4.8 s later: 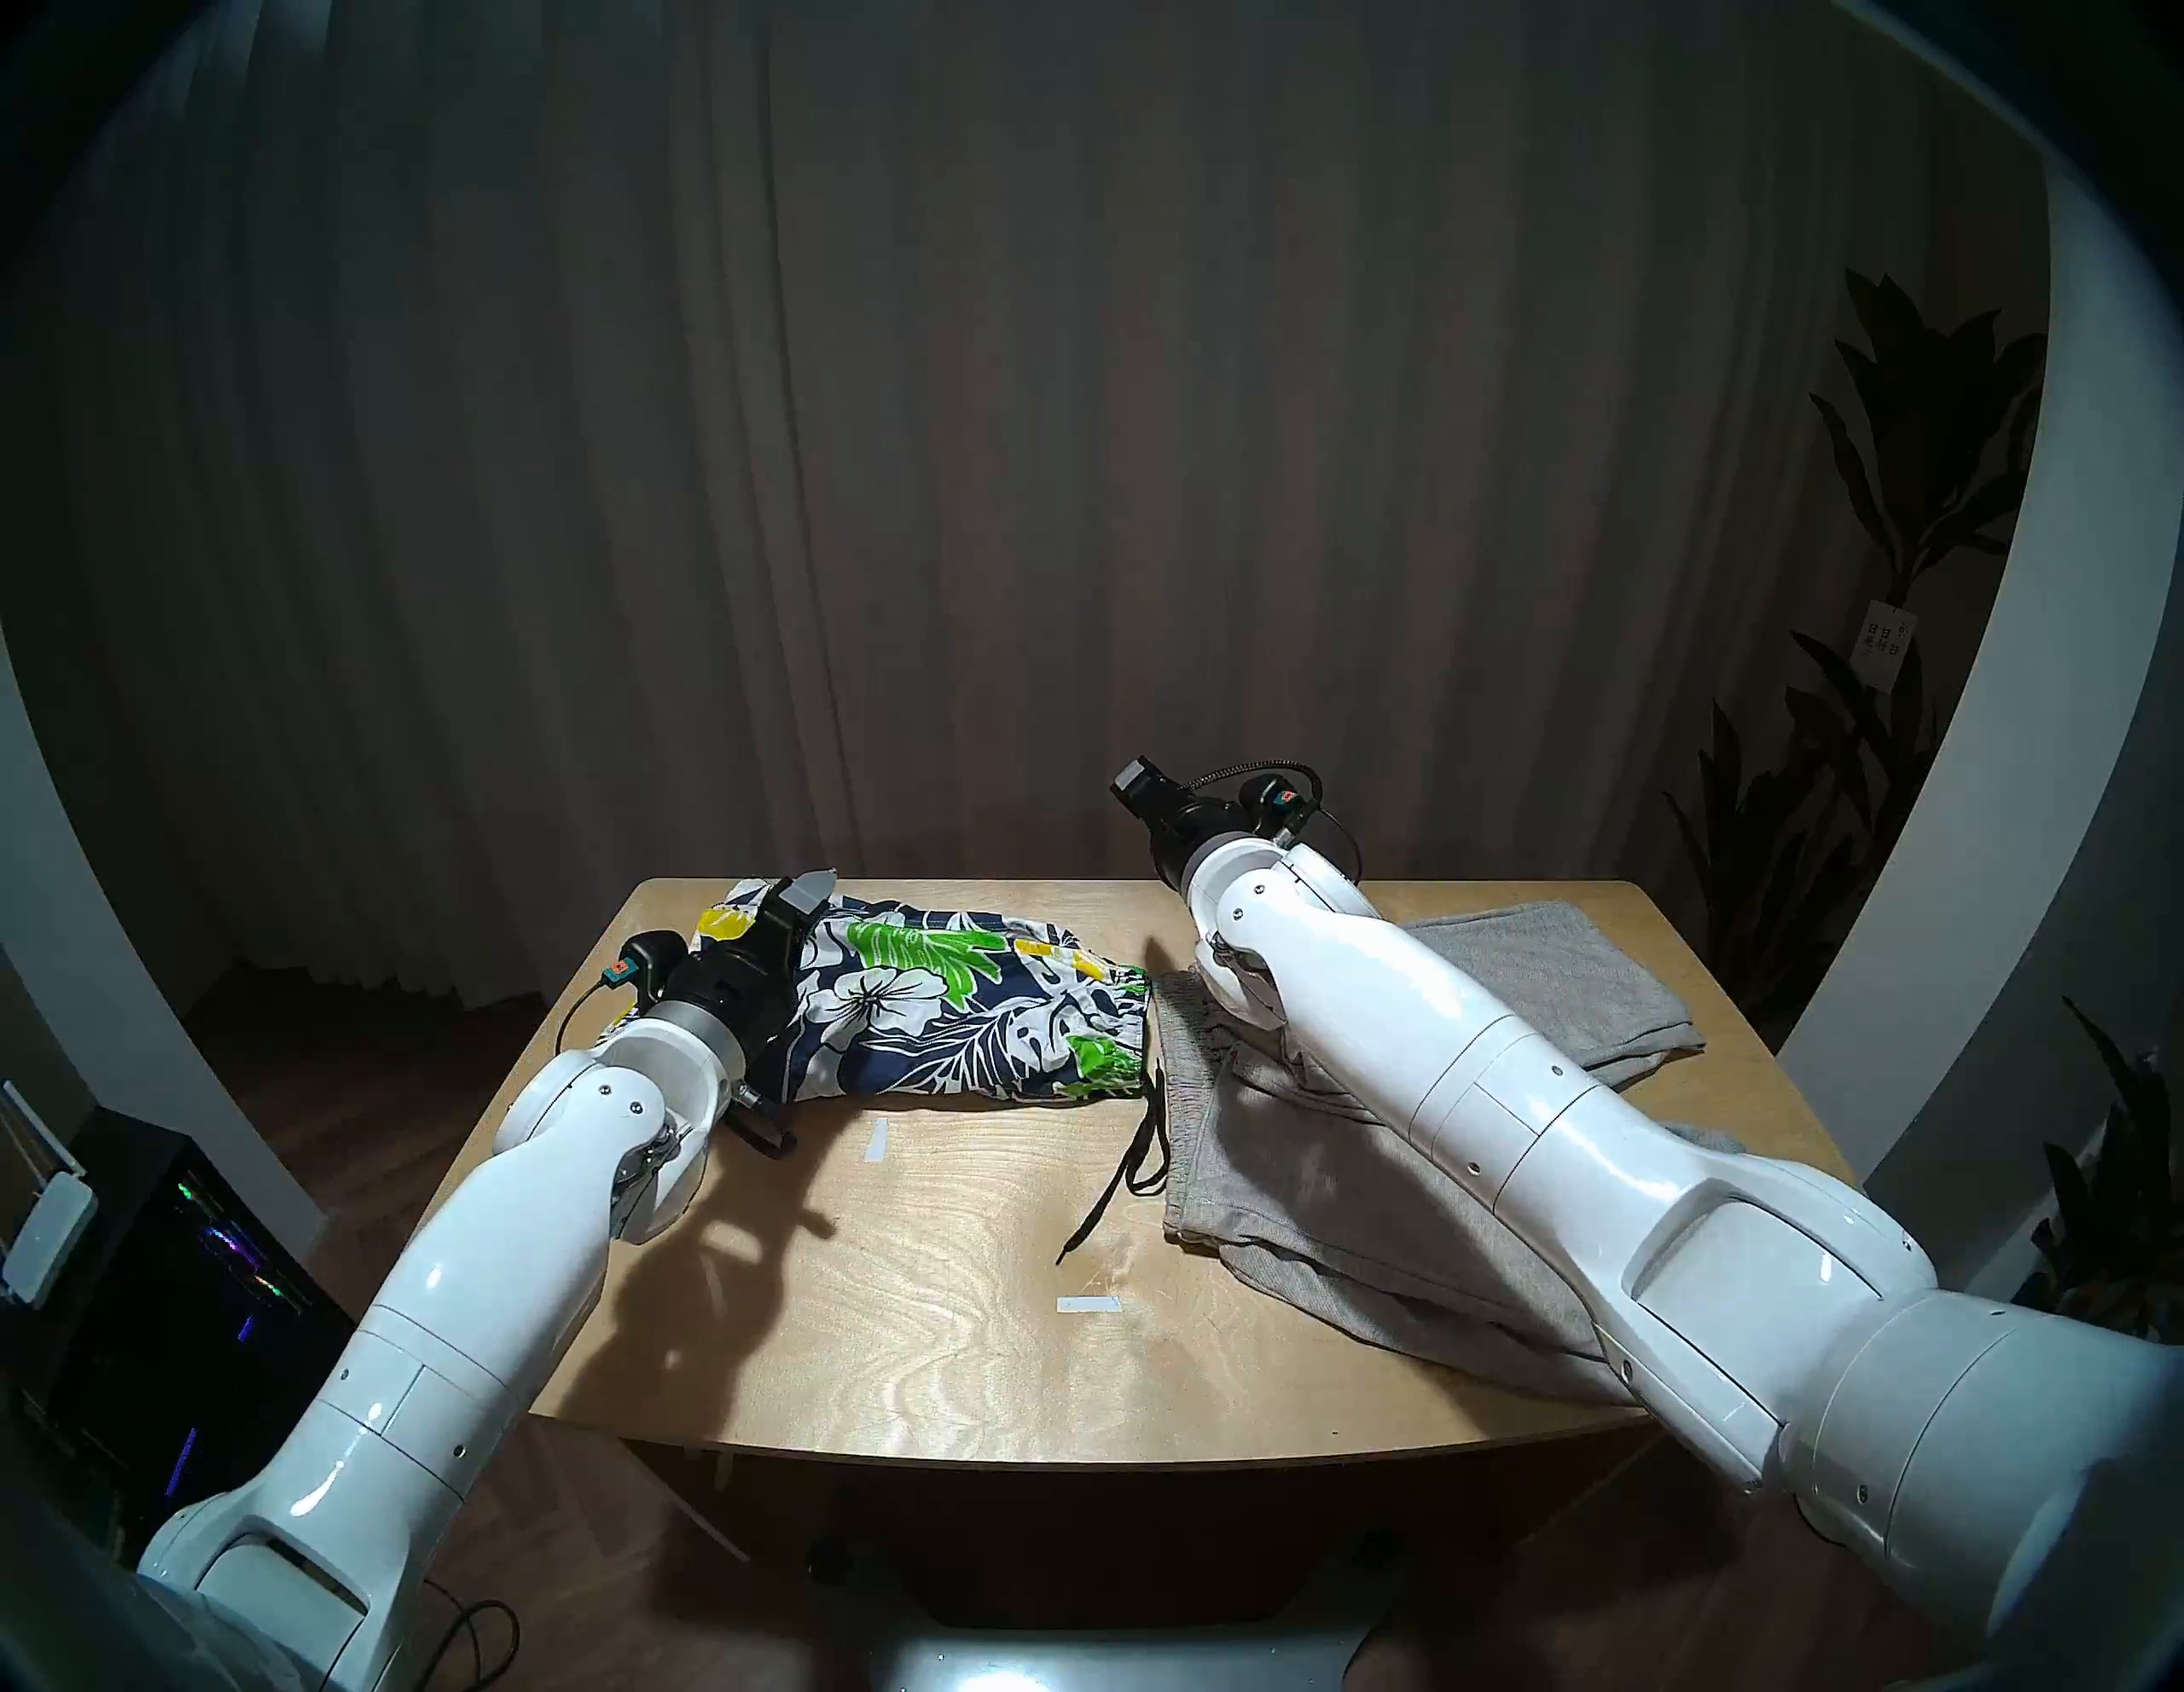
robot's left gripper: (800, 943)/(833, 880) (809, 959)/(838, 893) (796, 991)/(819, 921) (745, 1037)/(763, 962) (638, 1080)/(650, 994) (585, 1159)/(606, 1061) (588, 1178)/(619, 1081) (617, 1170)/(640, 1079) (620, 1166)/(644, 1079) (639, 1134)/(668, 1051) (653, 1101)/(683, 1026)
robot's right gripper: (1182, 824)/(1128, 767) (1200, 836)/(1148, 779) (1233, 871)/(1176, 825) (1230, 865)/(1166, 828) (1222, 879)/(1154, 858) (1281, 886)/(1207, 882) (1302, 888)/(1225, 886) (1297, 877)/(1220, 875) (1294, 864)/(1218, 860) (1298, 848)/(1221, 842) (1310, 840)/(1232, 833)

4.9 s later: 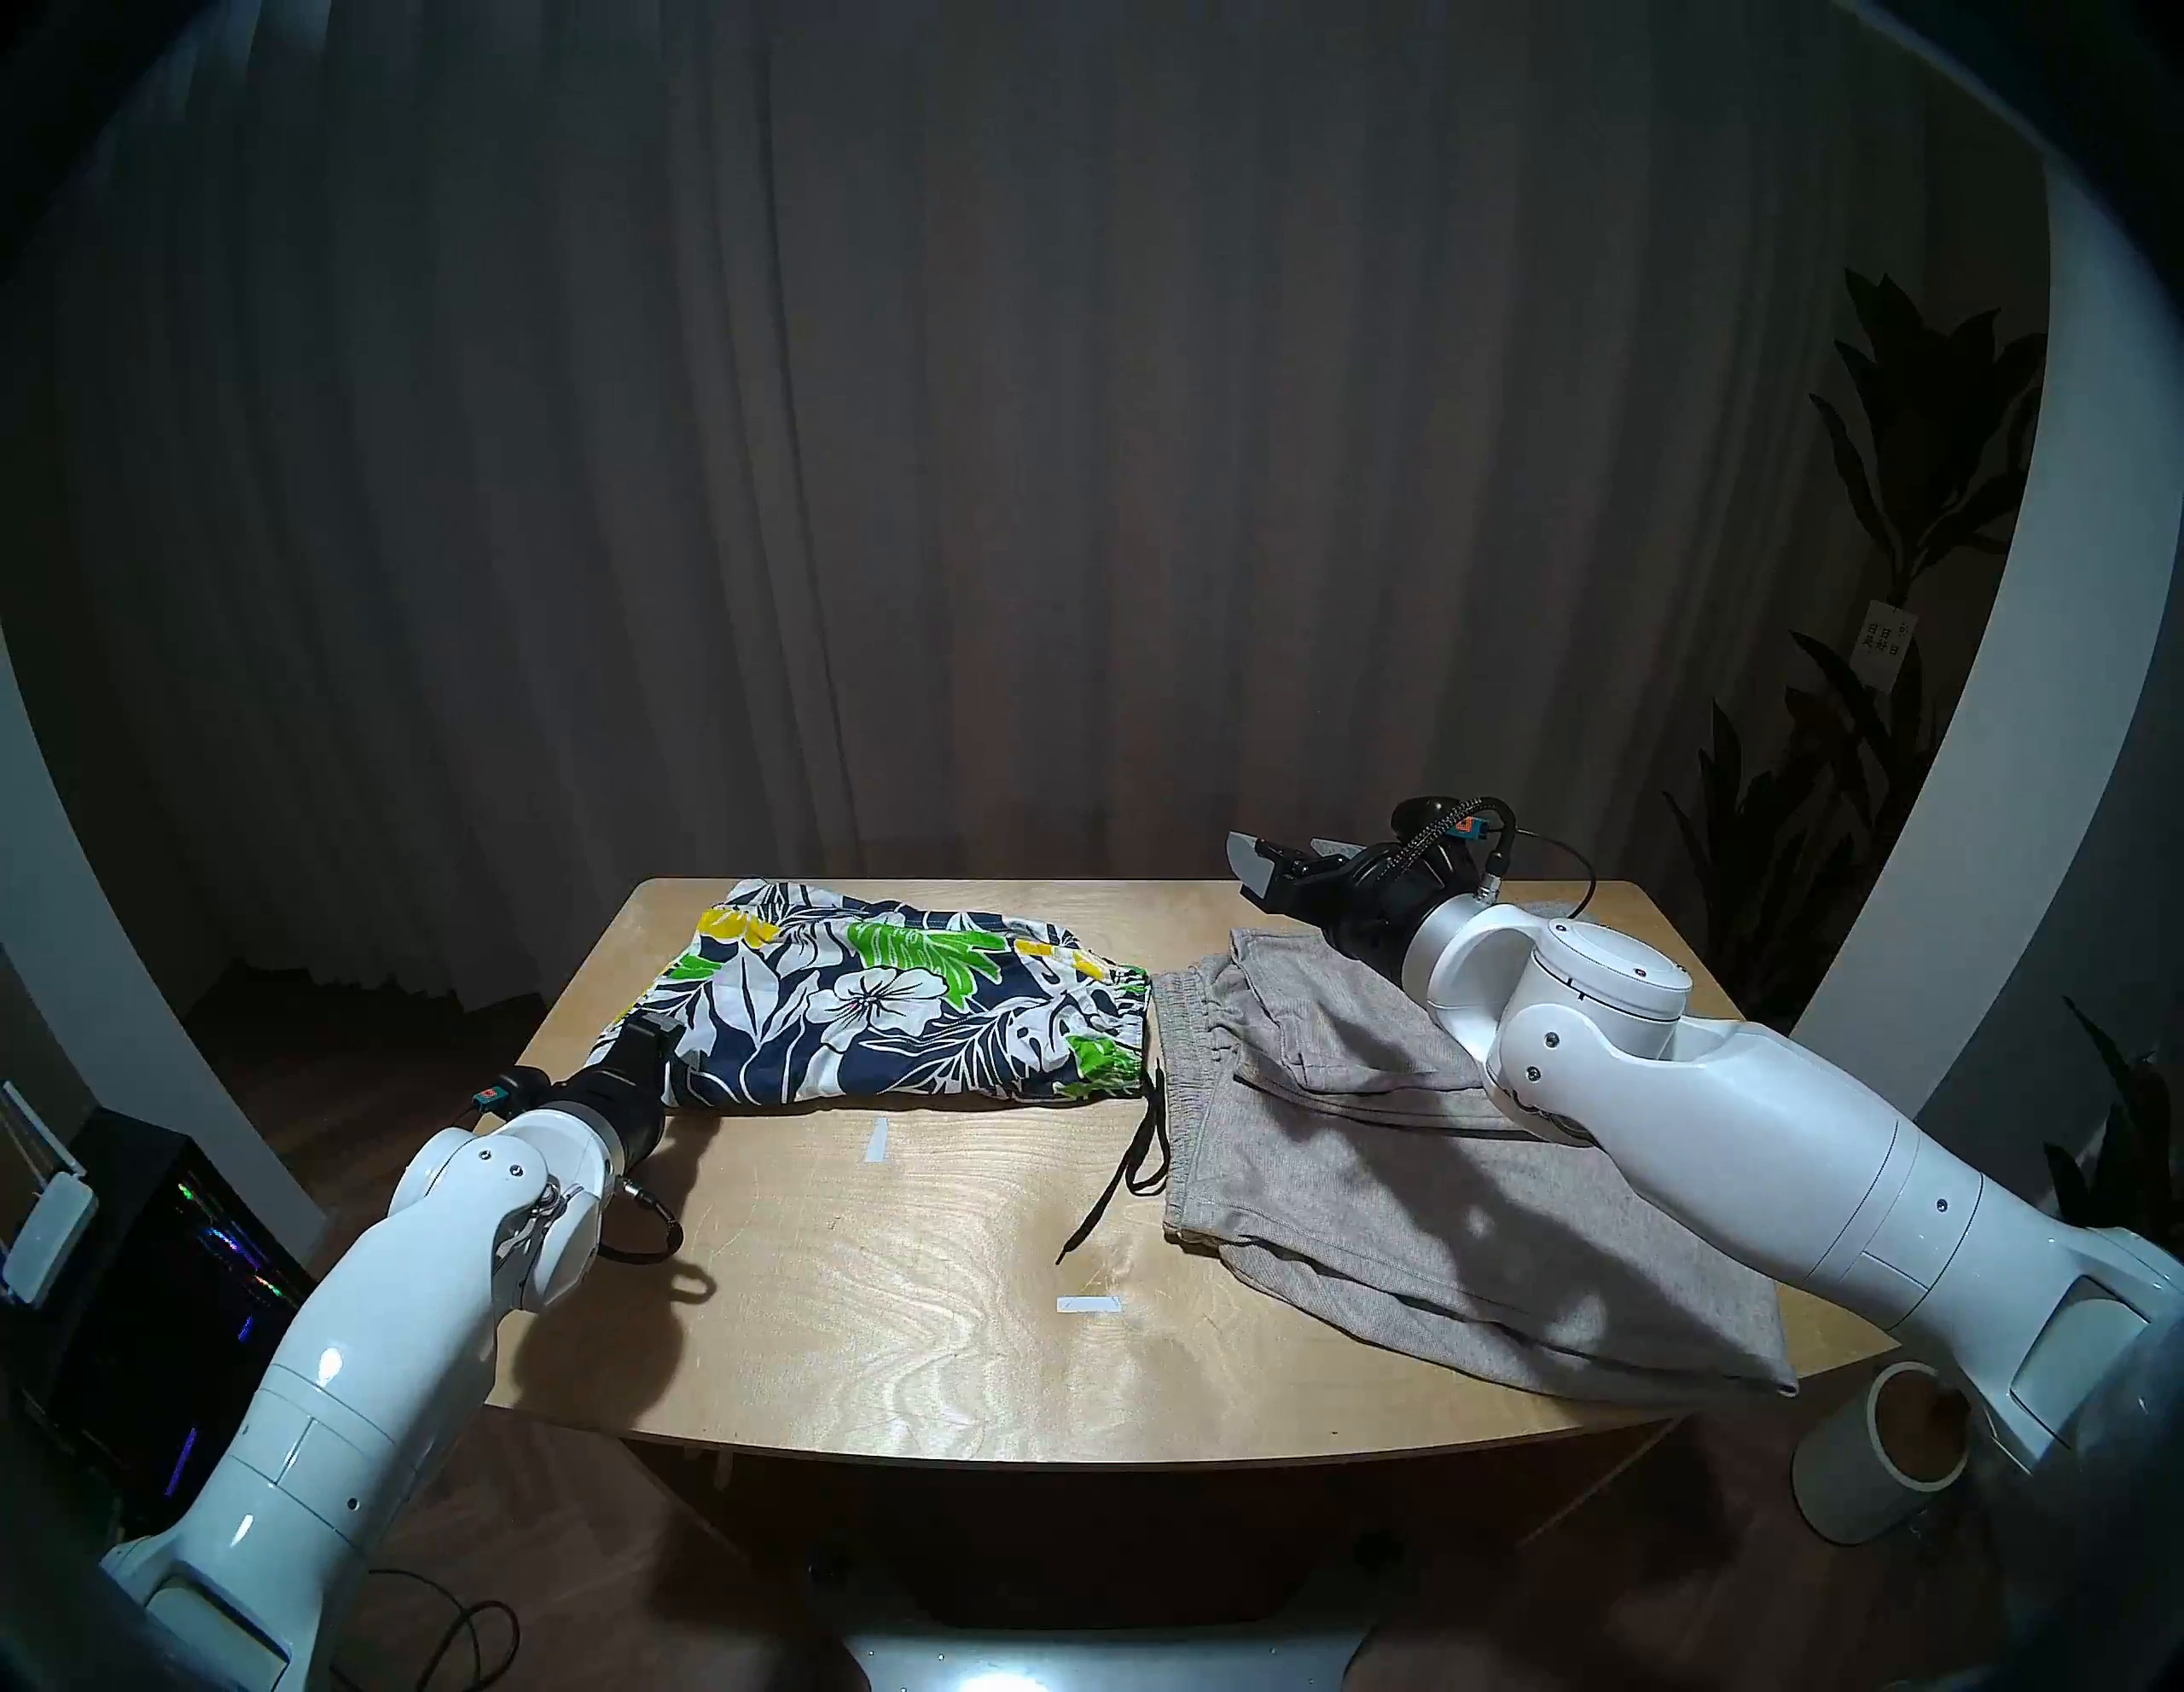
floral patterned shorts: (870, 1006) (870, 1006) (875, 1001) (871, 1005) (862, 1013) (852, 1022) (825, 1035) (792, 1047) (819, 1045) (846, 1042) (871, 1034)
robot's left gripper: (650, 1110)/(680, 1033) (661, 1077)/(690, 1004) (670, 1072)/(697, 1009) (682, 1049)/(692, 1028) (684, 1041)/(685, 1039) (666, 1073)/(667, 1071) (626, 1104)/(627, 1102) (588, 1110)/(589, 1108) (606, 1042)/(607, 1039) (673, 1005)/(674, 1003) (717, 950)/(718, 948)
robot's right gripper: (1309, 841)/(1232, 834) (1305, 834)/(1226, 827) (1311, 828)/(1231, 821) (1326, 831)/(1245, 825) (1333, 833)/(1253, 828) (1318, 831)/(1240, 827) (1305, 824)/(1228, 820) (1305, 825)/(1228, 820) (1324, 831)/(1247, 824) (1339, 835)/(1263, 826) (1353, 851)/(1278, 840)

